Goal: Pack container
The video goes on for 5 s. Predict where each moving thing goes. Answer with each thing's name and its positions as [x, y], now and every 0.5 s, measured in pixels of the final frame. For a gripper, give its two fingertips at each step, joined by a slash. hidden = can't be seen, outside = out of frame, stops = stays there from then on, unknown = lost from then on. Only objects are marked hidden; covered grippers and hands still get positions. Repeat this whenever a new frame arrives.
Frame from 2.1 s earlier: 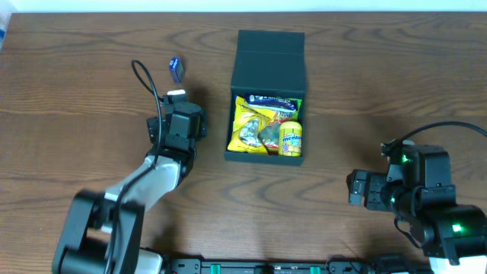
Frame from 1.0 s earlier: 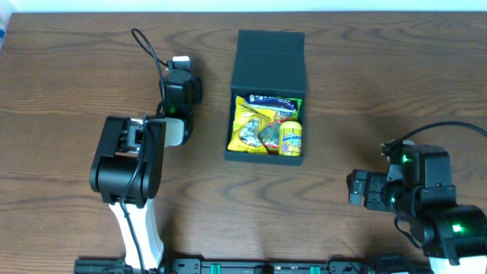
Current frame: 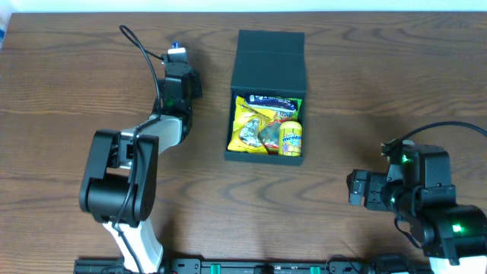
small blue mint tin: [177, 54] [177, 54] [177, 54] hidden hidden hidden hidden hidden [279, 146] [271, 139] [268, 138]
left gripper: [167, 79]/[194, 78] [164, 79]/[195, 77] [160, 80]/[198, 75] [171, 67]/[190, 64] [175, 67]/[191, 65] [209, 95]/[222, 95] [242, 123]/[252, 125] [261, 136]/[271, 139] [269, 141]/[282, 143] [264, 135]/[277, 136] [261, 134]/[275, 135]

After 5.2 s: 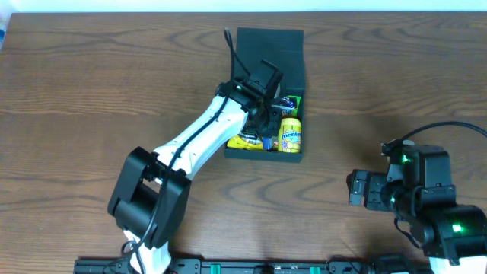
dark green box with hinged lid: [266, 95] [266, 95] [266, 95] [266, 95] [266, 95] [266, 95] [266, 95] [266, 95] [267, 95] [271, 96] [278, 92]
left gripper: [260, 134]/[274, 135] [262, 129]/[276, 130] [247, 129]/[255, 121] [205, 107]/[203, 93] [200, 72]/[197, 65] [213, 42]/[210, 38] [229, 42]/[226, 38] [244, 48]/[242, 44] [257, 53]/[256, 49] [267, 53]/[265, 48] [268, 46]/[267, 42]
right gripper: [348, 187]/[348, 178] [348, 187]/[348, 178] [348, 187]/[348, 178] [348, 187]/[348, 178] [349, 184]/[349, 174] [349, 177]/[349, 167] [336, 167]/[336, 159] stops

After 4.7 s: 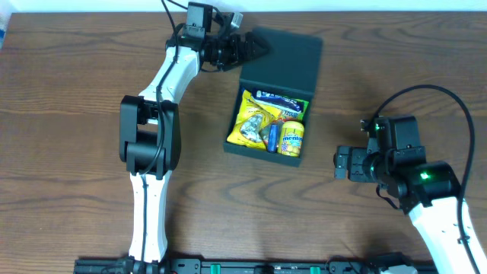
dark green box with hinged lid: [274, 97] [280, 88] [282, 85] [281, 98] [276, 113] [272, 128] stops
left gripper: [270, 51]/[269, 47] [267, 43]/[266, 38] [264, 52]/[263, 47] [268, 70]/[266, 65] [257, 86]/[256, 80] [247, 101]/[246, 95] [226, 136]/[228, 127] [226, 144]/[228, 138] [236, 149]/[237, 143] [240, 150]/[241, 144] [241, 149]/[242, 143]
right gripper: [335, 164]/[334, 156] [335, 164]/[334, 156] [336, 164]/[335, 156] [336, 164]/[336, 156] [336, 164]/[335, 156] [336, 164]/[335, 157] [325, 168]/[323, 161] [323, 168]/[322, 161] [324, 169]/[323, 162] stops

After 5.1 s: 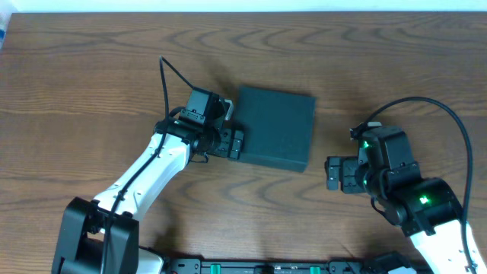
left gripper: [241, 148]/[242, 142] [236, 148]/[236, 142] [228, 147]/[228, 141] [224, 147]/[224, 141] [228, 148]/[228, 142] [231, 150]/[231, 144] [229, 149]/[229, 143] [219, 152]/[219, 144] [197, 184]/[201, 167] [191, 192]/[194, 176] [191, 192]/[194, 176]
right gripper: [326, 170]/[326, 163] [325, 157]/[325, 150] [318, 141]/[319, 135] [314, 130]/[316, 124] [313, 127]/[315, 121] [312, 125]/[314, 118] [318, 124]/[320, 117] [333, 133]/[334, 123] [363, 187]/[365, 173] [365, 209]/[365, 196] [365, 209]/[365, 196]

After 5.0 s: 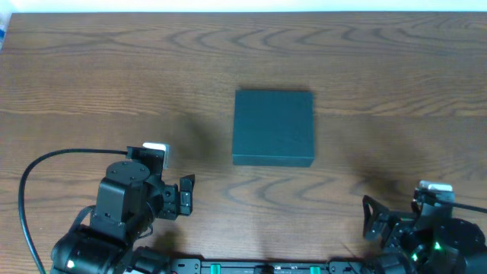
left gripper: [191, 192]/[194, 176] [191, 192]/[194, 176] [191, 192]/[194, 176] [191, 192]/[194, 176] [191, 192]/[194, 176] [186, 199]/[188, 186] [178, 211]/[180, 201] [180, 213]/[181, 204] stops
right gripper: [364, 209]/[364, 196] [368, 202]/[369, 190] [352, 210]/[352, 201] [350, 214]/[349, 205] stops

